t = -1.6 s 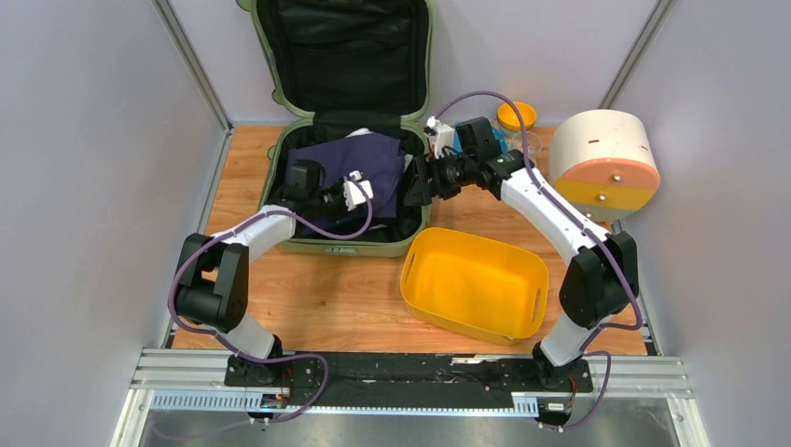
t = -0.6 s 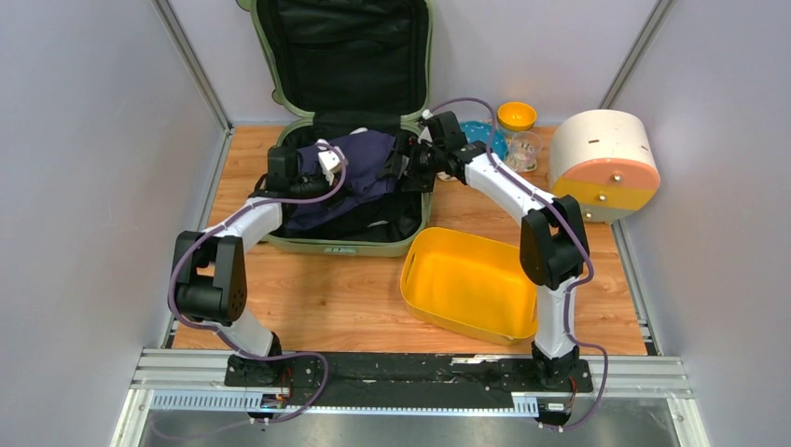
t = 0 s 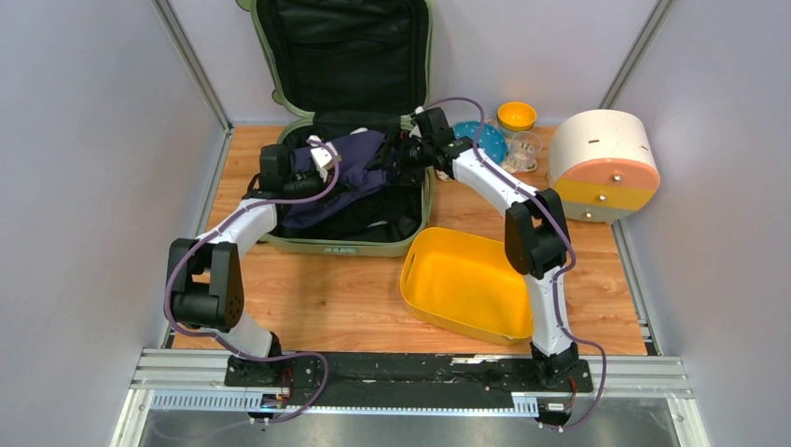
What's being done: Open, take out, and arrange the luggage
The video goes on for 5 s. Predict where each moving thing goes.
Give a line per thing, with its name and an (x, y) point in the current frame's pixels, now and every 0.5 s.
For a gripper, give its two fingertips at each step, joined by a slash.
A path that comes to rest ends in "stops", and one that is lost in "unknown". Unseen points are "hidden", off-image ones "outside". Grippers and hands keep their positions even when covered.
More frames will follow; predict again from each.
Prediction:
navy blue garment: (344, 180) (346, 180) (349, 180) (350, 180) (351, 179) (374, 180) (417, 195) (465, 234) (473, 266) (477, 277) (480, 274)
left gripper: (345, 185)/(340, 193) (327, 173)/(316, 187) (308, 164)/(297, 181) (308, 166)/(300, 178) (309, 167)/(303, 175) (329, 163)/(324, 169) (368, 170)/(363, 176) (412, 205)/(407, 213) (424, 246)/(417, 254) (413, 243)/(400, 253) (379, 190)/(355, 202)
right gripper: (368, 168)/(383, 148) (376, 165)/(385, 154) (382, 164)/(387, 159) (385, 165)/(389, 160) (387, 166)/(391, 160) (415, 174)/(418, 167) (463, 200)/(466, 193) (513, 251)/(515, 245) (520, 284)/(524, 277) (515, 277)/(525, 275) (497, 229)/(519, 237)

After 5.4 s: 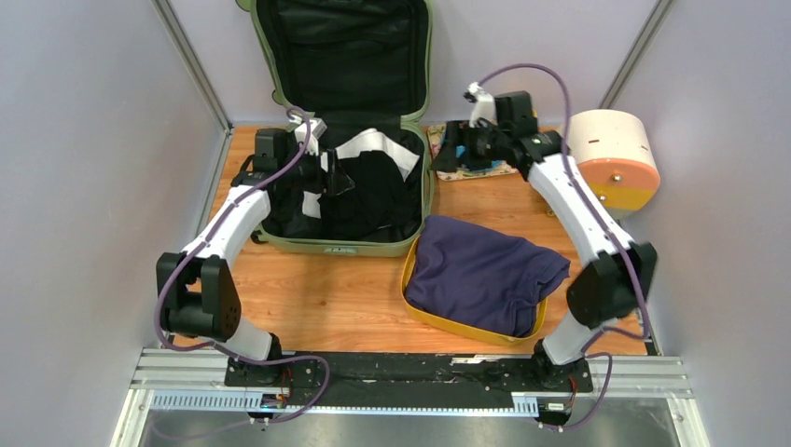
left gripper: (355, 184)/(334, 196) (339, 210)/(318, 218) (351, 192)/(344, 197) (347, 191)/(334, 200) (342, 191)/(322, 203) (343, 208)/(319, 218) (355, 201)/(337, 208) (365, 181)/(358, 186) (351, 187)/(344, 192) (337, 195)/(331, 200) (334, 176)/(328, 181)
right gripper: (434, 167)/(450, 170) (372, 186)/(391, 189) (382, 195)/(399, 197) (377, 200)/(394, 201) (371, 205)/(390, 204) (378, 197)/(393, 195) (388, 182)/(399, 184) (383, 182)/(398, 184) (389, 177)/(403, 182) (392, 180)/(407, 183) (378, 203)/(397, 200)

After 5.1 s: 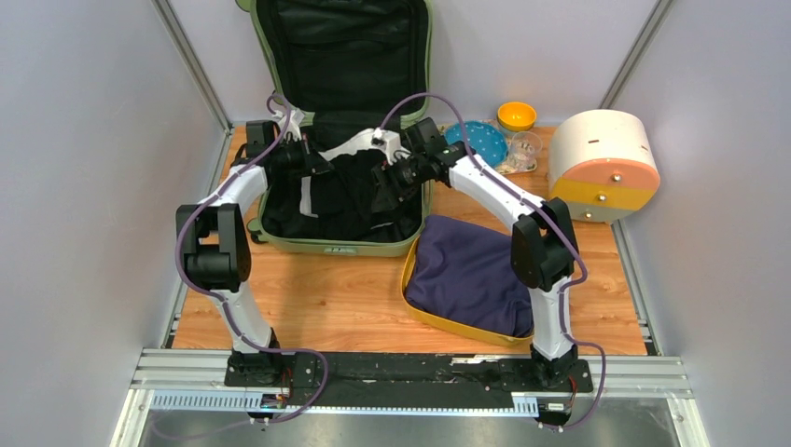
left gripper: (334, 168)/(328, 173) (334, 172)/(328, 175) (329, 172)/(323, 176) (325, 172)/(319, 176) (321, 173)/(308, 182) (333, 185)/(311, 197) (344, 216)/(321, 223) (337, 223)/(315, 232) (336, 205)/(315, 215) (337, 185)/(317, 196) (333, 217)/(314, 224)
right gripper: (373, 210)/(393, 206) (357, 192)/(378, 190) (355, 197)/(373, 198) (353, 202)/(369, 206) (353, 179)/(363, 184) (354, 157)/(360, 161) (352, 170)/(370, 172) (351, 166)/(372, 169) (350, 187)/(371, 187) (350, 212)/(372, 210) (372, 165)/(393, 169)

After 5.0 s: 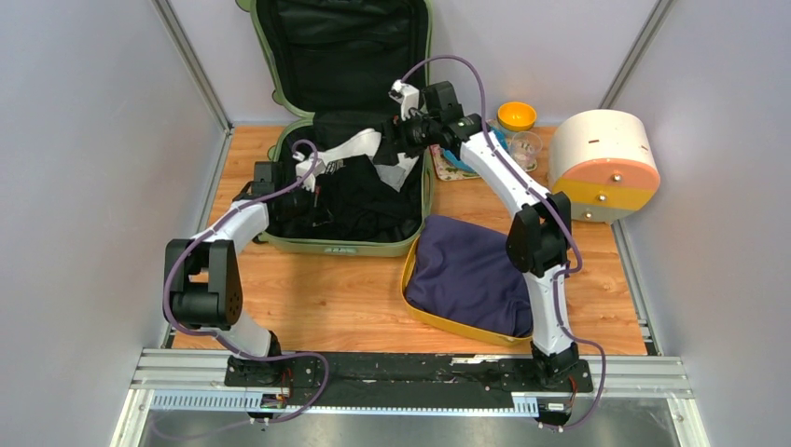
black garment: (357, 198) (357, 198) (357, 197) (357, 197) (357, 200) (356, 203) (355, 205) (354, 207) (354, 204) (354, 199) (361, 173)
left gripper: (332, 220)/(314, 226) (331, 227)/(313, 233) (328, 198)/(308, 208) (344, 186)/(320, 199) (349, 190)/(330, 202) (349, 193)/(336, 205) (353, 193)/(343, 206) (359, 191)/(351, 205) (345, 189)/(338, 199) (330, 184)/(325, 191) (333, 157)/(328, 163)
right gripper: (373, 162)/(394, 165) (354, 181)/(375, 183) (375, 178)/(386, 181) (389, 177)/(395, 182) (385, 189)/(396, 192) (379, 201)/(397, 201) (375, 207)/(397, 207) (371, 212)/(397, 211) (375, 210)/(395, 211) (380, 206)/(394, 207) (405, 170)/(410, 175)

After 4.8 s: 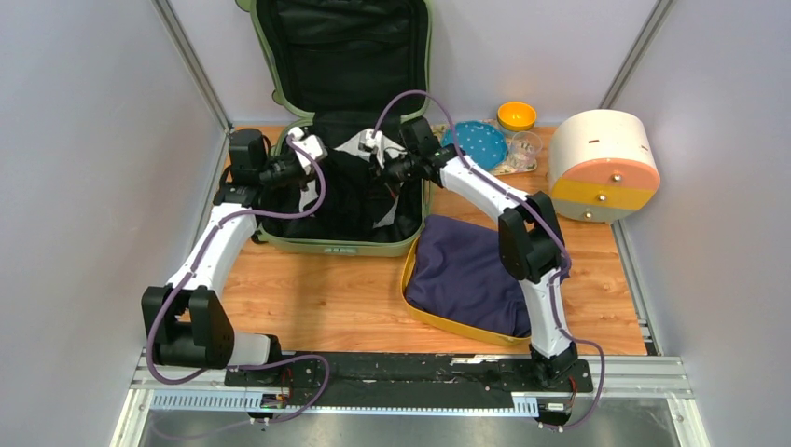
black garment: (349, 191) (391, 174) (463, 264) (472, 274) stops
left gripper: (324, 169)/(319, 175) (357, 163)/(352, 169) (422, 242)/(416, 248) (443, 247)/(437, 252) (439, 249)/(432, 253) (422, 239)/(397, 242) (391, 191)/(365, 200) (370, 175)/(348, 184) (373, 175)/(353, 183) (366, 177)/(356, 183) (366, 168)/(361, 172)
right gripper: (391, 191)/(397, 196) (435, 167)/(441, 173) (507, 253)/(514, 259) (518, 261)/(527, 266) (502, 269)/(519, 276) (496, 257)/(518, 266) (485, 228)/(508, 233) (447, 181)/(470, 187) (435, 165)/(457, 172) (435, 165)/(457, 172) (446, 163)/(468, 171)

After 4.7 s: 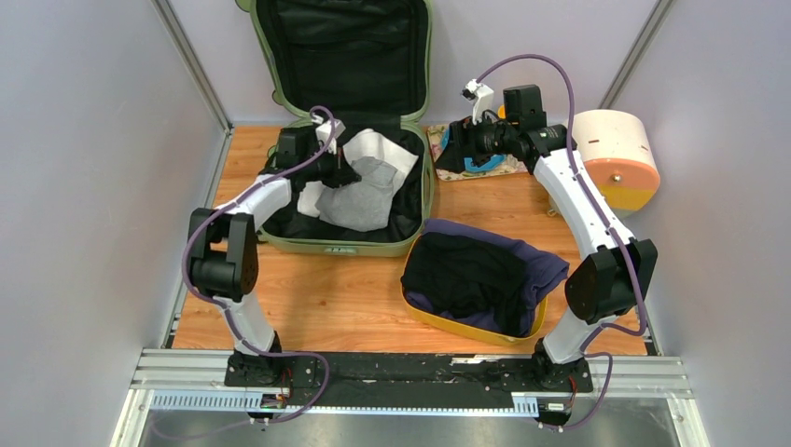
grey garment: (360, 195) (368, 182) (409, 223) (452, 276) (459, 282) stops
left gripper: (361, 177)/(355, 182) (369, 163)/(363, 168) (416, 206)/(410, 210) (470, 263)/(455, 267) (449, 243)/(423, 250) (381, 193)/(361, 209) (369, 198)/(352, 211) (371, 198)/(356, 210) (386, 173)/(373, 178) (380, 158)/(369, 162) (365, 150)/(357, 155)
right gripper: (435, 165)/(457, 172) (452, 162)/(474, 171) (487, 177)/(509, 191) (516, 204)/(539, 222) (495, 236)/(521, 247) (463, 272)/(488, 271) (463, 265)/(487, 264) (463, 247)/(488, 249) (463, 240)/(487, 241) (462, 233)/(488, 235) (462, 227)/(489, 229)

